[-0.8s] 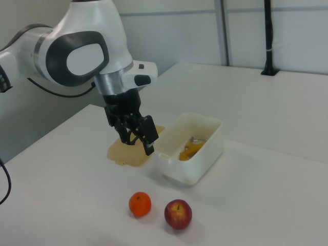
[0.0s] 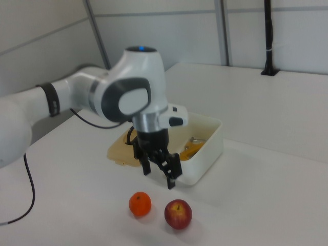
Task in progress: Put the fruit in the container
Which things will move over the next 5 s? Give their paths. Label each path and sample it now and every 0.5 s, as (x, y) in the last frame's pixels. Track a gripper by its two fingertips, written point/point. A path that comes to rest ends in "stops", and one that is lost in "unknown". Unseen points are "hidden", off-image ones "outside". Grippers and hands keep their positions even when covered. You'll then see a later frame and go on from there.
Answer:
red apple: (178, 214) (178, 212) (177, 210) (177, 187) (178, 159) (179, 144) (183, 151) (186, 158) stops
orange: (140, 204) (140, 204) (140, 204) (140, 204) (140, 204) (140, 204) (140, 204) (140, 204) (144, 191) (149, 176) (160, 163)
gripper: (172, 187)/(149, 175) (186, 217)/(164, 205) (187, 220)/(167, 211) (190, 187)/(169, 180) (194, 155)/(173, 150) (188, 145)/(169, 141) (175, 153)/(155, 147) (149, 182)/(128, 177) (145, 208)/(125, 203) (156, 189)/(139, 184) (168, 146)/(152, 142)

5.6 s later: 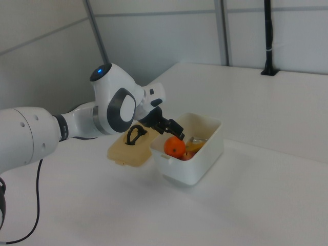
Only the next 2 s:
orange: (174, 147) (172, 152) (170, 156) stops
gripper: (182, 137)/(164, 132) (170, 151)/(153, 146) (148, 155)/(127, 150) (152, 151)/(129, 145) (152, 152)/(130, 145)

